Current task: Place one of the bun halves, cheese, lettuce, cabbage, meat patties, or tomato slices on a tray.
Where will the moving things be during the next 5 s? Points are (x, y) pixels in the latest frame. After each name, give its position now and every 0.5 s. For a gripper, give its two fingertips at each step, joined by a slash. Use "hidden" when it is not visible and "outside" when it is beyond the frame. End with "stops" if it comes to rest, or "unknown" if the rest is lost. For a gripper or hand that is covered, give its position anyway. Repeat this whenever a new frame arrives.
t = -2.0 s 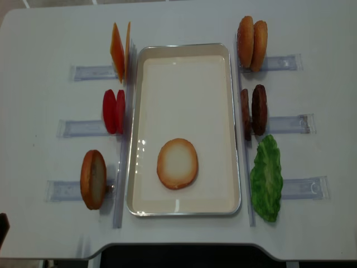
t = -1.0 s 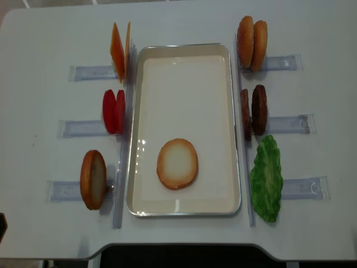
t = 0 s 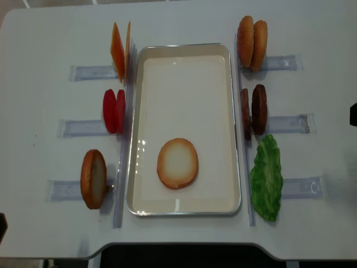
green lettuce leaf: (271, 177) (271, 177) (271, 177) (271, 177) (271, 177) (271, 177) (271, 177) (270, 177) (269, 176) (270, 176) (265, 161)
right black gripper: outside outside outside (298, 150)/(333, 151) (272, 156)/(310, 157) (262, 158)/(299, 159) (257, 165)/(293, 165) (260, 167)/(286, 169) (266, 169)/(273, 171) (268, 173)/(273, 174) (264, 149)/(271, 150)

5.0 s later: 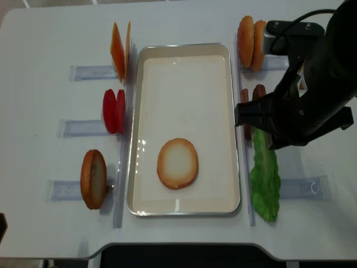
green lettuce leaf: (265, 159) (226, 131) (185, 129) (160, 145) (155, 148) (162, 146) (161, 148) (160, 151) (165, 155) (169, 158) (174, 162)
right black gripper: (264, 147)/(271, 148) (227, 122)/(233, 124) (185, 120)/(190, 121) (158, 136)/(163, 138) (152, 140)/(157, 142) (162, 139)/(167, 141) (160, 140)/(165, 142) (161, 145)/(167, 146) (166, 146)/(178, 148) (170, 148)/(188, 150) (175, 150)/(199, 152)

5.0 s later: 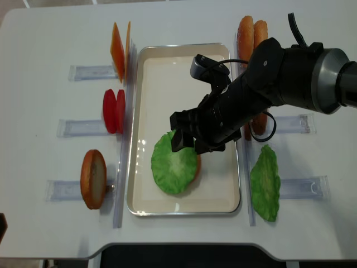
right black gripper: (175, 150)/(199, 152) (177, 145)/(209, 146) (205, 118)/(243, 114) (227, 102)/(269, 93) outside outside outside outside outside outside outside

